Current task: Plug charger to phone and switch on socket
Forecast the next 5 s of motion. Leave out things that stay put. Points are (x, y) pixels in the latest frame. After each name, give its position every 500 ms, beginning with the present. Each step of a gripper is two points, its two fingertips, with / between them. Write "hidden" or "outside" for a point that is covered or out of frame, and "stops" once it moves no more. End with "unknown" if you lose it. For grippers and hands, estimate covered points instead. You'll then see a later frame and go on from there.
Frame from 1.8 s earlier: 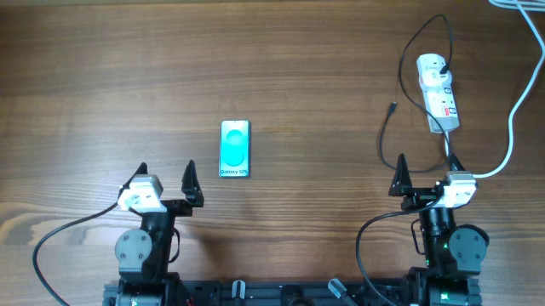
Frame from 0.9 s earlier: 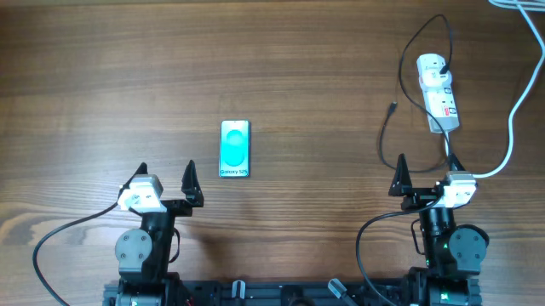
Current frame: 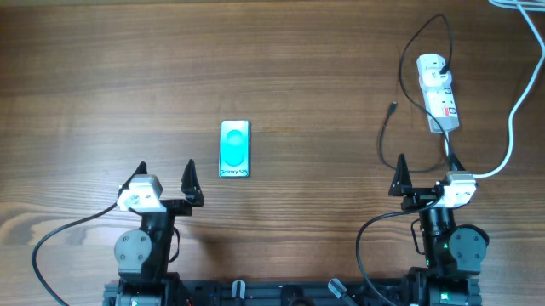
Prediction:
robot's left gripper: (146, 164)/(190, 161) (128, 151)/(179, 153) (113, 77)/(170, 74) (201, 113)/(243, 115) (206, 126)/(247, 123) (214, 137)/(255, 137) (217, 142)/(256, 141) (217, 144)/(255, 144) stops

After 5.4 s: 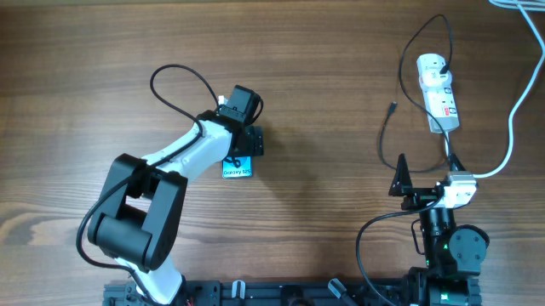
blue-screen Galaxy phone: (237, 150) (236, 150) (238, 148) (246, 145) (258, 139) (270, 129) (275, 121) (272, 117) stops
robot's left gripper: (220, 148)/(254, 146) (225, 153)/(250, 152) (226, 154)/(248, 153) (228, 149)/(252, 148) (265, 153)/(287, 147) (279, 140)/(297, 124) (274, 130)/(287, 109) (275, 128)/(289, 107) stops
robot's right gripper: (402, 155)/(450, 155) (402, 155)/(450, 155) (402, 155)/(450, 155) (402, 155)/(450, 155) (402, 155)/(450, 155) (401, 155)/(449, 155) (385, 155)/(393, 165) (332, 126)/(361, 126) (291, 121)/(324, 118) (281, 120)/(310, 119) (280, 115)/(307, 116)

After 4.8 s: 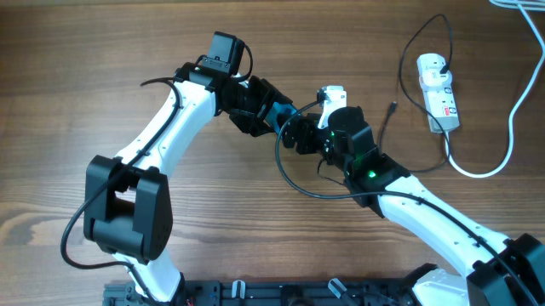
blue-screen Galaxy phone: (271, 114) (271, 114) (271, 114) (271, 114) (275, 114) (278, 115) (279, 115) (282, 116) (281, 120) (263, 126) (261, 118)
robot's left gripper: (276, 126)/(289, 105) (276, 126)/(289, 105) (276, 126)/(289, 105) (276, 126)/(290, 105) (277, 127)/(291, 106) (279, 128)/(293, 108) (279, 127)/(293, 107) (274, 133)/(297, 100) (231, 123)/(255, 90) (182, 145)/(212, 112) (224, 131)/(245, 100)
robot's right gripper: (280, 116)/(308, 116) (279, 114)/(302, 115) (280, 113)/(297, 114) (279, 115)/(293, 116) (279, 121)/(287, 122) (280, 122)/(285, 123) (282, 122)/(284, 122) (280, 121)/(282, 121) (284, 124)/(284, 125) (269, 124)/(269, 126) (260, 117)/(260, 118)

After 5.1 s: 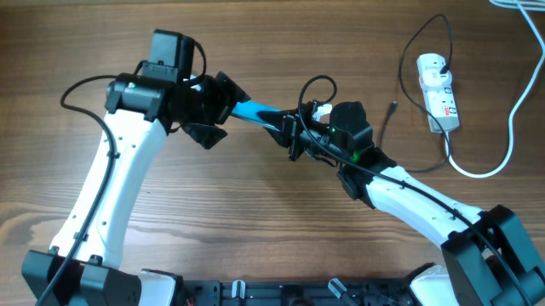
blue-screen Galaxy phone: (261, 116) (266, 113) (266, 106) (265, 99) (263, 97) (263, 96) (263, 96) (246, 91) (234, 94) stops
robot's left gripper: (227, 131)/(248, 99) (241, 117)/(256, 98) (252, 100)/(254, 98) (253, 96)/(254, 95) (252, 93)/(254, 89) (247, 86)/(248, 85) (247, 84)/(247, 84) (232, 78)/(232, 78) (228, 73)/(228, 73) (229, 77)/(230, 77) (227, 78)/(227, 78)
robot's right gripper: (259, 115)/(259, 116) (258, 111)/(258, 112) (265, 104)/(265, 105) (266, 101)/(265, 103) (264, 98)/(264, 100) (261, 97)/(261, 100) (261, 98)/(260, 101) (261, 102)/(259, 121) (273, 119)/(293, 144) (277, 128)/(302, 149) (306, 148)/(340, 163)

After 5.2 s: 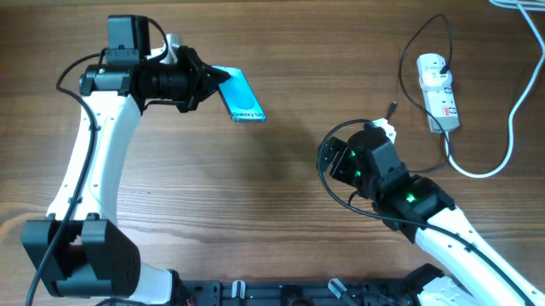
blue-screen Galaxy phone: (238, 94) (250, 107) (264, 111) (270, 108) (271, 103) (271, 89) (241, 82) (226, 81) (226, 81) (235, 76) (251, 64)
black charger cable: (417, 104) (417, 104) (417, 104) (417, 104) (409, 103) (389, 106) (384, 107) (384, 107) (382, 109) (368, 110) (356, 107)
robot's left gripper: (227, 79)/(227, 79) (234, 94)/(234, 93) (261, 89)/(261, 89) (267, 90)/(267, 90) (267, 89)/(267, 88) (268, 65)/(268, 65) (219, 62)/(219, 62) (219, 64)/(219, 63) (219, 64)/(219, 63) (224, 54)/(224, 54) (241, 39)/(241, 38)
robot's right gripper: (322, 147)/(358, 164) (374, 134)/(403, 160) (371, 124)/(403, 146) (382, 109)/(404, 123) (387, 118)/(388, 118) (333, 147)/(333, 147) (309, 143)/(326, 139) (312, 145)/(313, 144) (311, 153)/(311, 153) (277, 159)/(277, 159) (264, 138)/(264, 138)

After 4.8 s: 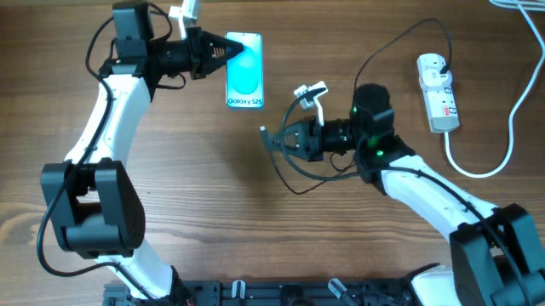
blue-screen Galaxy phone: (244, 71) (261, 54) stops
robot's left gripper: (241, 49)/(241, 49) (255, 34)/(255, 33) stops
robot's right gripper: (266, 142)/(267, 142) (263, 127)/(263, 127) (269, 114)/(269, 114) (270, 111)/(270, 111) (266, 111)/(266, 111) stops

